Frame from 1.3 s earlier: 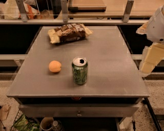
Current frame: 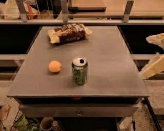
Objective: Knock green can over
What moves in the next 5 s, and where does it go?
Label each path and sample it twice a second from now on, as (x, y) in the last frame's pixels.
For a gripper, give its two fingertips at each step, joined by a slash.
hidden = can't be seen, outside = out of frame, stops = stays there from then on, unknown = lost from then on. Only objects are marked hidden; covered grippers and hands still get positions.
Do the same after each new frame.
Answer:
green soda can: (80, 71) (80, 71) (80, 71) (80, 71) (80, 71) (80, 71) (80, 71) (80, 71) (79, 71) (78, 71) (76, 71)
robot gripper: (147, 39)/(140, 77) (143, 48)/(135, 83) (136, 53)/(131, 88) (135, 52)/(130, 87) (129, 52)/(122, 89) (119, 53)/(110, 91) (107, 55)/(96, 92) (95, 57)/(82, 93) (86, 59)/(74, 89) (80, 60)/(70, 83) (73, 62)/(66, 78)

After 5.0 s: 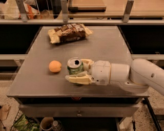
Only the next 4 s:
green soda can: (76, 71) (79, 62) (85, 57) (93, 54) (99, 55) (101, 59) (102, 65) (102, 69) (102, 69)
robot gripper: (73, 62)/(66, 78) (76, 53)/(71, 70) (80, 48)/(79, 66) (86, 47)/(88, 65) (90, 48)/(96, 67) (92, 53)/(100, 71) (93, 58)/(102, 76) (93, 62)/(102, 80) (93, 62)/(101, 80)

